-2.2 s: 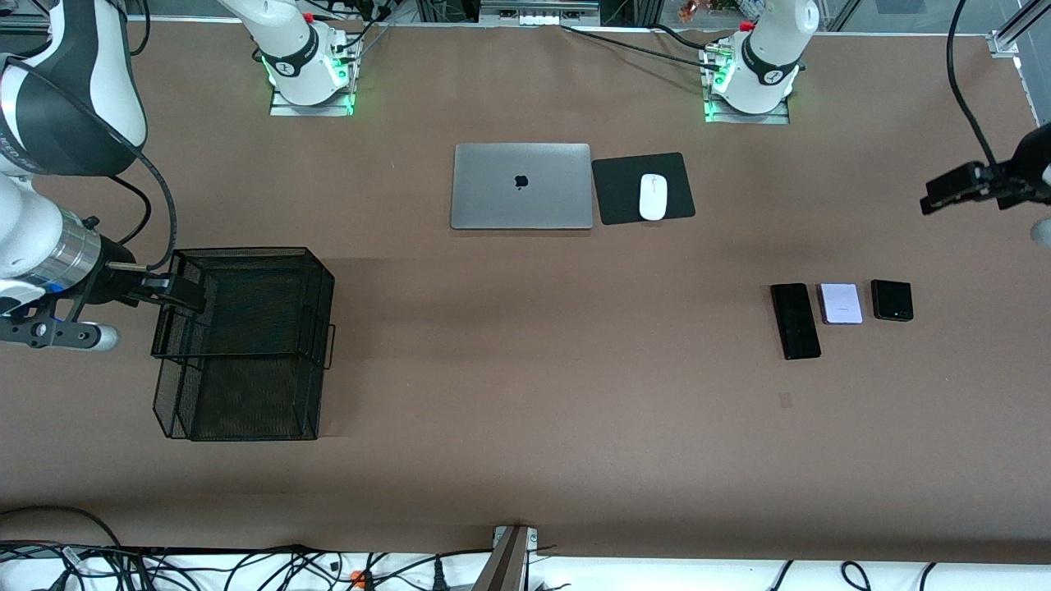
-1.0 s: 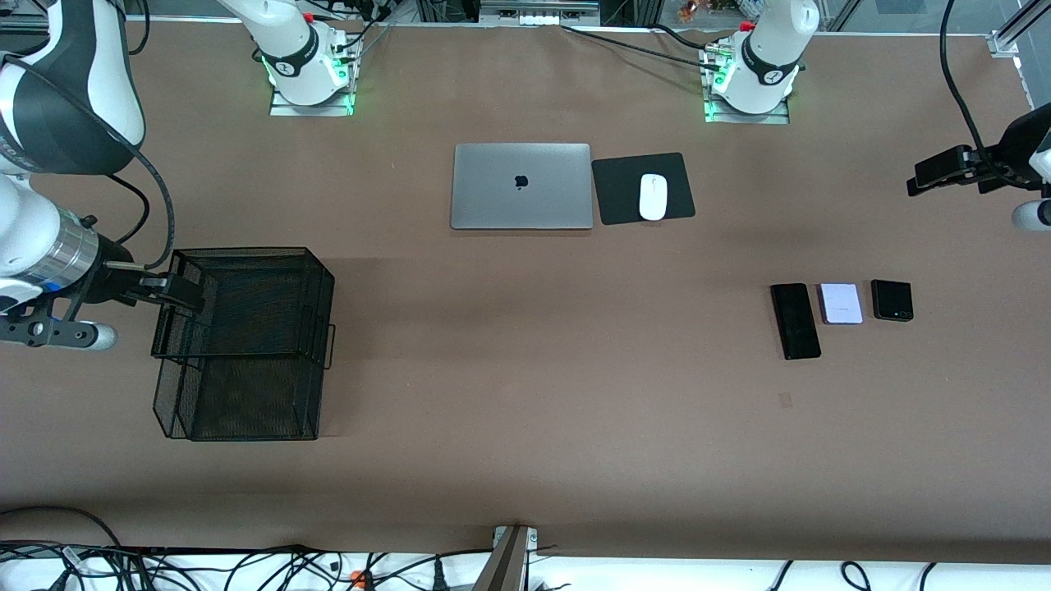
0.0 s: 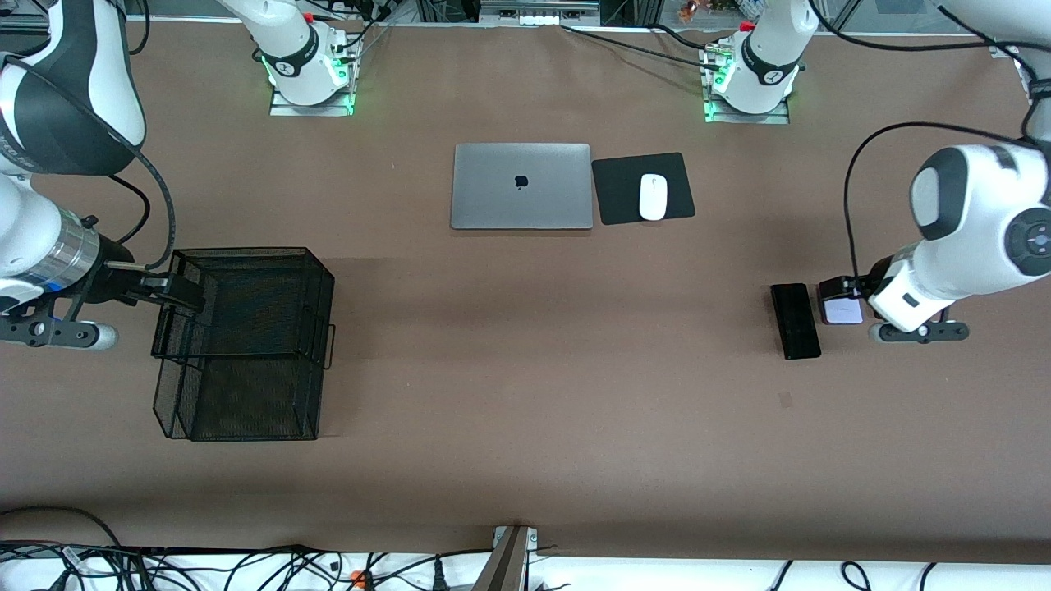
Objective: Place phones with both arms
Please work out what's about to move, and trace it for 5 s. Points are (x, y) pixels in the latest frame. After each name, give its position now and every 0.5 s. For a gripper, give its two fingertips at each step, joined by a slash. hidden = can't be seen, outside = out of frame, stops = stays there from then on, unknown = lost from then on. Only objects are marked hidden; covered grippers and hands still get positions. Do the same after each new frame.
long black smartphone: (795, 320) (795, 320) (795, 320) (795, 320) (795, 320) (796, 323) (769, 334) (684, 336) (586, 327) (533, 322) (530, 323)
robot's left gripper: (824, 295)/(874, 294) (794, 323)/(839, 323) (783, 332)/(826, 331) (778, 326)/(819, 324) (778, 328)/(813, 324) (780, 327)/(813, 323) (773, 341)/(809, 336) (640, 346)/(676, 340) (548, 336)/(585, 338) (512, 322)/(547, 327) (507, 324)/(547, 328)

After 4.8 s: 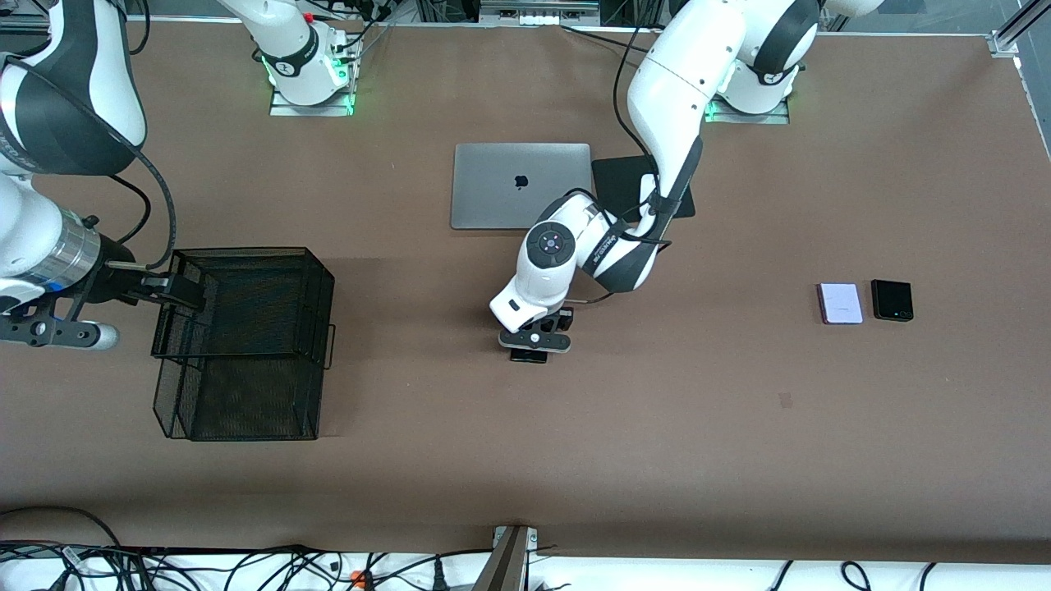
long black smartphone: (530, 323) (530, 323) (530, 323) (530, 323) (530, 323) (530, 323) (530, 323) (530, 323) (530, 323) (521, 329) (442, 328)
lilac folded phone: (841, 304) (841, 304) (841, 304) hidden (841, 304) (841, 304) (841, 304) (841, 304) (841, 304) (841, 304) (819, 309)
robot's left gripper: (513, 326)/(547, 330) (525, 328)/(569, 328) (646, 324)/(696, 324) (788, 308)/(841, 316) (853, 299)/(902, 305) (838, 298)/(882, 299) (830, 304)/(874, 304) (825, 309)/(867, 309) (815, 311)/(856, 311) stops
robot's right gripper: (140, 300)/(200, 307) (140, 300)/(199, 307) (222, 283)/(275, 294) (402, 288)/(453, 297) (481, 308)/(528, 316) (500, 322)/(544, 327) (503, 327)/(545, 330) (505, 328)/(548, 330) (508, 325)/(549, 327) (511, 328)/(545, 329) (421, 334)/(464, 341)

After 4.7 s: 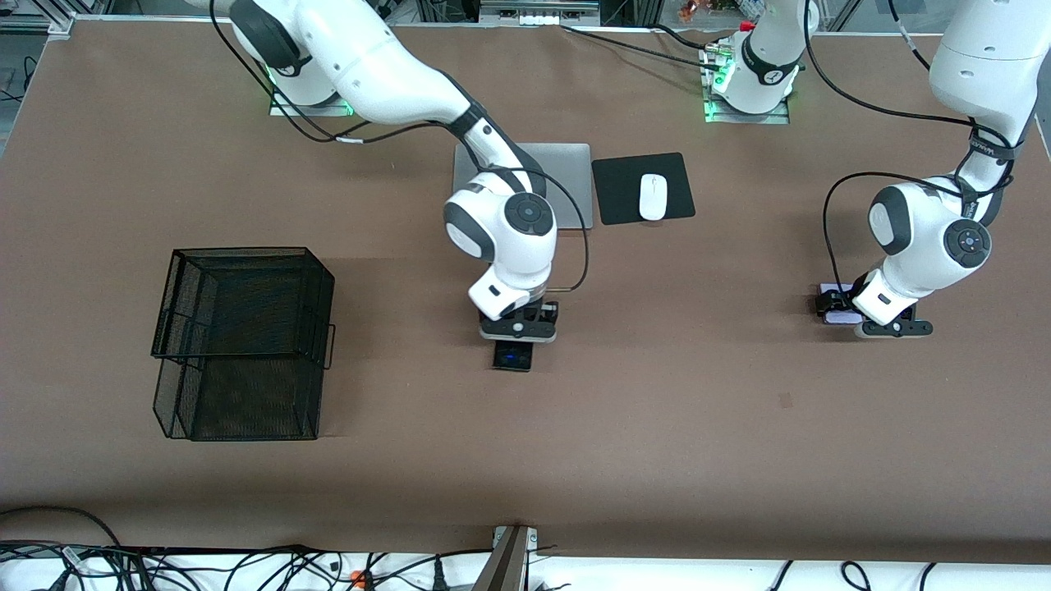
long black smartphone: (516, 332) (395, 326) (274, 321) (233, 309) (213, 296) stops
lilac folded phone: (841, 304) (805, 313) (769, 322) hidden hidden hidden hidden hidden (527, 318) stops
robot's left gripper: (820, 312)/(856, 312) (817, 311)/(853, 311) (765, 332)/(803, 327) (622, 341)/(660, 334) (524, 321)/(562, 320) (510, 318)/(547, 317) (506, 326)/(546, 323) (521, 332)/(565, 325) (625, 334)/(675, 326) (765, 325)/(818, 330) (859, 314)/(912, 322)
robot's right gripper: (497, 332)/(533, 334) (345, 327)/(391, 332) (231, 319)/(278, 319) (214, 288)/(256, 289) (199, 292)/(237, 291) (190, 298)/(227, 297) (187, 303)/(229, 302) (178, 301)/(225, 300) (298, 295)/(350, 297) (464, 326)/(512, 327) (499, 330)/(544, 325)

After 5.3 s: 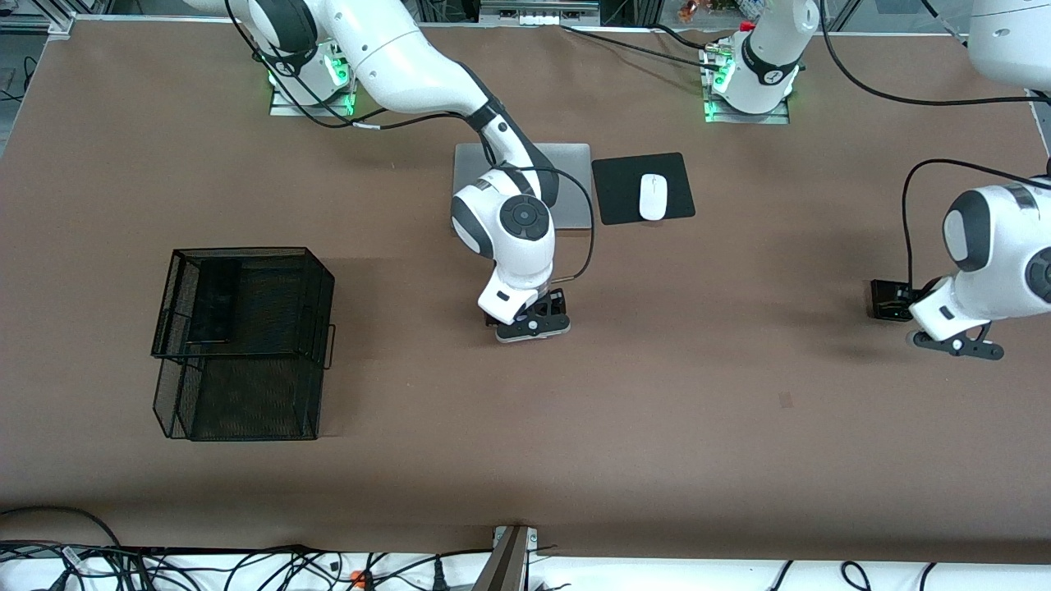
lilac folded phone: hidden hidden hidden (495, 319) (404, 320) (313, 321) (247, 319) (260, 309) stops
black folded phone: (892, 300) (892, 300) (892, 300) (891, 301) (891, 304) (890, 306) (845, 325) (710, 335) hidden hidden hidden
robot's left gripper: (884, 303)/(935, 311) (890, 293)/(935, 298) (880, 294)/(924, 299) (872, 300)/(914, 305) (875, 303)/(910, 307) (870, 303)/(904, 308) (824, 328)/(860, 328) (692, 339)/(729, 339) (557, 325)/(593, 326) (506, 312)/(540, 314) (497, 313)/(537, 314)
robot's right gripper: (503, 329)/(546, 322) (506, 332)/(548, 325) (507, 325)/(548, 317) (511, 325)/(548, 318) (471, 331)/(511, 328) (301, 319)/(353, 321) (223, 309)/(272, 312) (241, 304)/(284, 308) (247, 303)/(288, 307) (242, 303)/(289, 308) (232, 304)/(282, 307)

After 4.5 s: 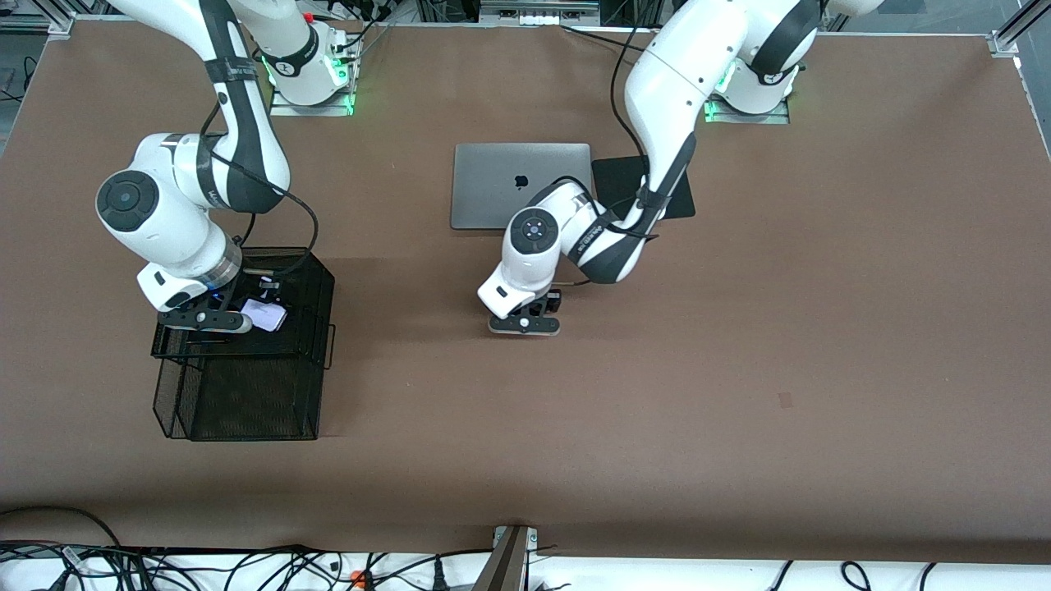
black folded phone: hidden hidden (517, 309) (517, 309) hidden hidden hidden hidden (492, 326) (320, 360) (221, 391)
robot's left gripper: (503, 311)/(537, 312) (497, 314)/(538, 315) (562, 336)/(609, 327) (746, 346)/(798, 336) (874, 272)/(939, 265) (877, 198)/(945, 202) (851, 167)/(918, 174) (852, 167)/(918, 174) (858, 168)/(925, 174) stops
robot's right gripper: (241, 304)/(289, 308) (231, 304)/(281, 307) (244, 296)/(296, 301) (426, 301)/(475, 313) (494, 322)/(538, 330) (495, 320)/(537, 326) (495, 316)/(537, 320) (499, 315)/(534, 317) (462, 334)/(501, 339) (280, 371)/(327, 371) (195, 401)/(242, 395)

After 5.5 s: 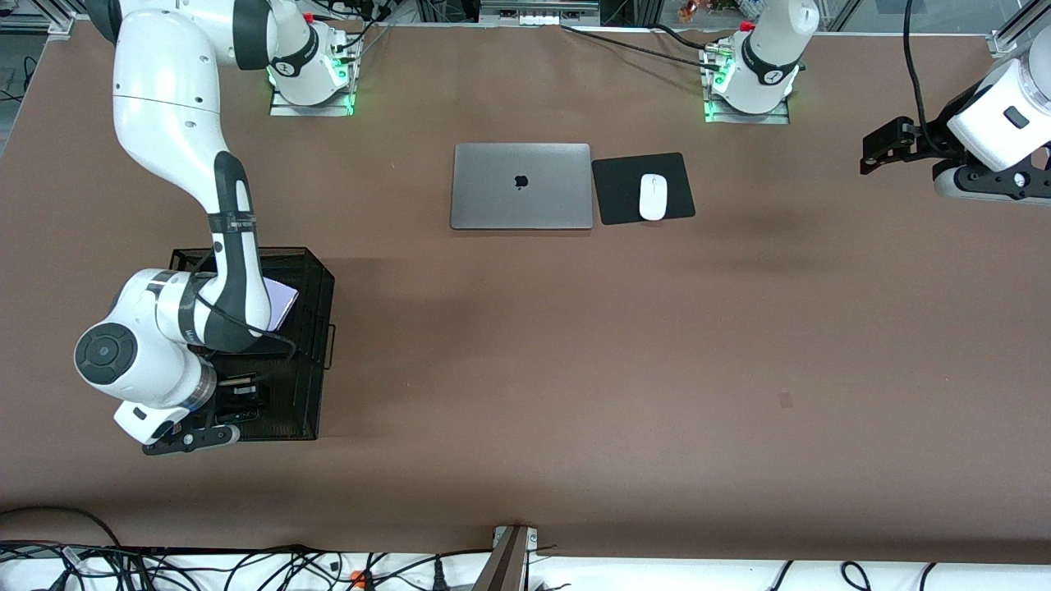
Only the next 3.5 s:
robot's right gripper: (219, 410)/(260, 404) (226, 408)/(270, 403) (215, 402)/(264, 395) (170, 324)/(225, 318) (155, 267)/(216, 264) (150, 255)/(214, 254) (119, 245)/(183, 245) (125, 244)/(187, 248)

